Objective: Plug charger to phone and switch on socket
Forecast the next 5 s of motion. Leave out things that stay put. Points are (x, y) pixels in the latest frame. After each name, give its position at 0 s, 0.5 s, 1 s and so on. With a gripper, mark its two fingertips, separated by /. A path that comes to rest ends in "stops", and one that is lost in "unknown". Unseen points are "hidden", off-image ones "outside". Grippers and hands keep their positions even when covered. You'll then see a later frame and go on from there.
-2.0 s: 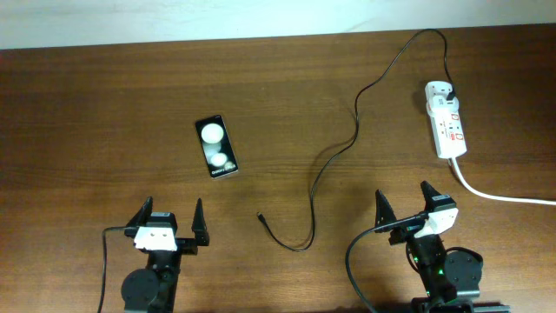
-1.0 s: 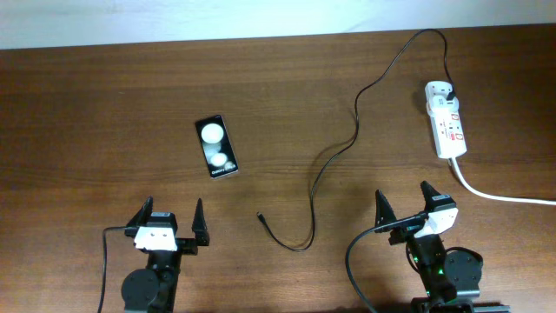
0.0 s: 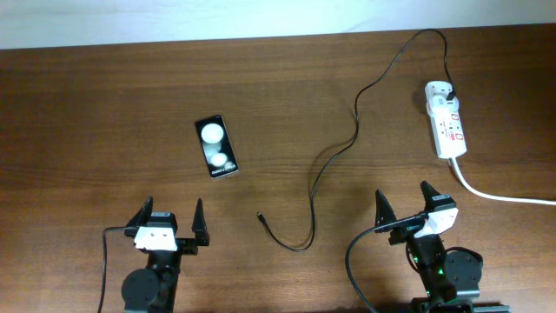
robot's left gripper: (152, 198)/(199, 199) (152, 198)/(199, 199) (152, 198)/(199, 199) (152, 198)/(199, 199) (134, 196)/(187, 197) (144, 104)/(197, 112) (211, 137)/(211, 137) (200, 152)/(237, 149) (200, 151)/(237, 148) (196, 149)/(232, 141) (197, 158)/(231, 150)

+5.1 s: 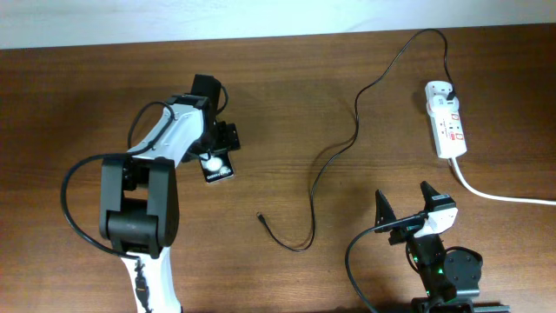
black smartphone: (212, 151) (212, 151) (223, 157) (236, 164) (236, 164) (236, 164) (236, 164) (235, 164) (234, 164) (235, 163) (243, 163)
robot's left gripper: (196, 157)/(232, 148) (198, 156)/(231, 148) (213, 165)/(243, 161) (224, 163)/(261, 161) (222, 159)/(259, 157) (222, 159)/(259, 156) (222, 159)/(259, 156) (222, 160)/(259, 157) (215, 161)/(252, 156) (223, 166)/(252, 163) (229, 165)/(263, 166)

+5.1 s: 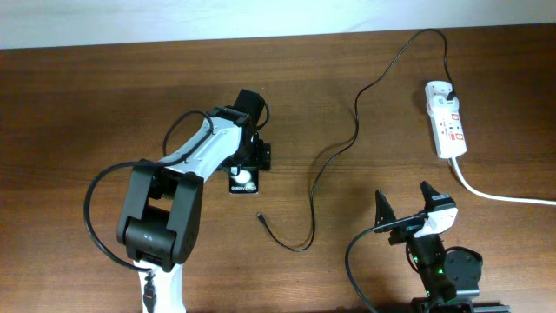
black smartphone: (244, 163) (242, 163) (240, 162) (243, 160) (244, 159) (244, 159) (244, 159) (243, 158) (242, 154) (239, 139) (235, 127)
robot's left gripper: (229, 165)/(263, 165) (229, 164)/(262, 163) (228, 165)/(254, 160) (236, 163)/(256, 156) (235, 163)/(256, 155) (236, 164)/(257, 156) (236, 163)/(257, 156) (234, 162)/(255, 154) (233, 162)/(255, 154) (241, 125)/(243, 120) (240, 114)/(240, 114)
robot's right gripper: (379, 192)/(422, 184) (379, 192)/(422, 184) (379, 192)/(422, 184) (380, 192)/(422, 184) (380, 191)/(421, 185) (385, 142)/(428, 138) (276, 158)/(298, 159) (242, 166)/(255, 169) (246, 167)/(246, 167) (246, 141)/(246, 141) (243, 142)/(243, 143)

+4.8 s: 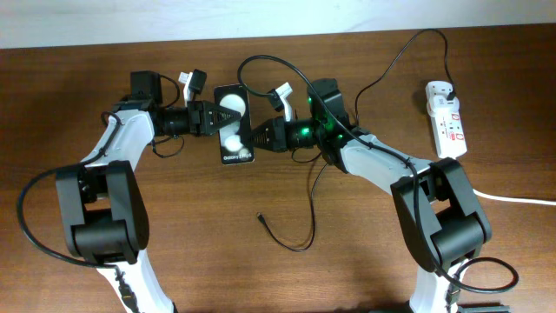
black smartphone: (234, 124) (237, 137) (238, 165) (237, 171) (239, 174) (235, 156) (234, 159) (240, 174) (222, 159) (205, 144) (194, 134)
robot's left gripper: (240, 116)/(240, 114) (236, 132)/(236, 132) (239, 156)/(243, 157) (236, 161)/(243, 162) (240, 167)/(245, 167) (237, 150)/(237, 150) (237, 152)/(237, 152) (240, 165)/(247, 166) (238, 166)/(244, 167) (243, 157)/(244, 157) (201, 131)/(201, 131)
robot's right gripper: (243, 141)/(243, 142) (249, 139)/(259, 144) (268, 168)/(297, 169) (268, 168)/(297, 169) (268, 168)/(297, 169) (276, 165)/(302, 162) (332, 182)/(371, 188) (349, 178)/(388, 187) (349, 178)/(388, 187) (334, 179)/(370, 182) (264, 210)/(284, 197)

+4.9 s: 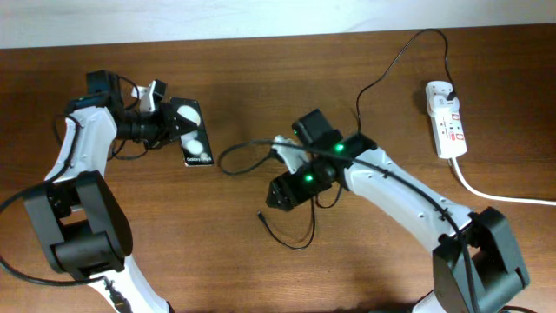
black smartphone: (191, 132) (205, 142) (211, 146) (212, 145) (216, 144) (219, 143) stops
black charger cable: (356, 139) (356, 139) (356, 139) (356, 138) (357, 135) (352, 135) (348, 135) (348, 133) stops
robot's left gripper: (196, 127)/(196, 126) (208, 141)/(209, 141) (215, 141)/(215, 140) (215, 141)/(215, 140) (221, 135)/(221, 135) (223, 138)/(223, 138) (229, 135)/(230, 135) (226, 134)/(226, 134) stops
robot's right gripper: (268, 203)/(287, 192) (257, 225)/(272, 213) (259, 231)/(270, 222) (265, 229)/(268, 226) (259, 202)/(259, 202) (246, 197)/(246, 197) (234, 200)/(234, 200) (238, 190)/(238, 190) (238, 189)/(238, 189) (238, 187)/(238, 187) (239, 183)/(239, 183)

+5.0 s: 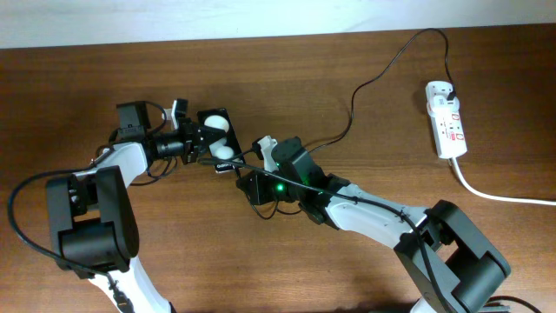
robot's right gripper: (239, 183)/(239, 183) (239, 201)/(240, 201) (240, 188)/(240, 188) (238, 190)/(238, 190) (239, 188)/(239, 188) (238, 196)/(238, 196) (236, 190)/(236, 190) (239, 187)/(239, 187) (236, 185)/(237, 185) (237, 184)/(238, 184) (234, 180)/(234, 180)

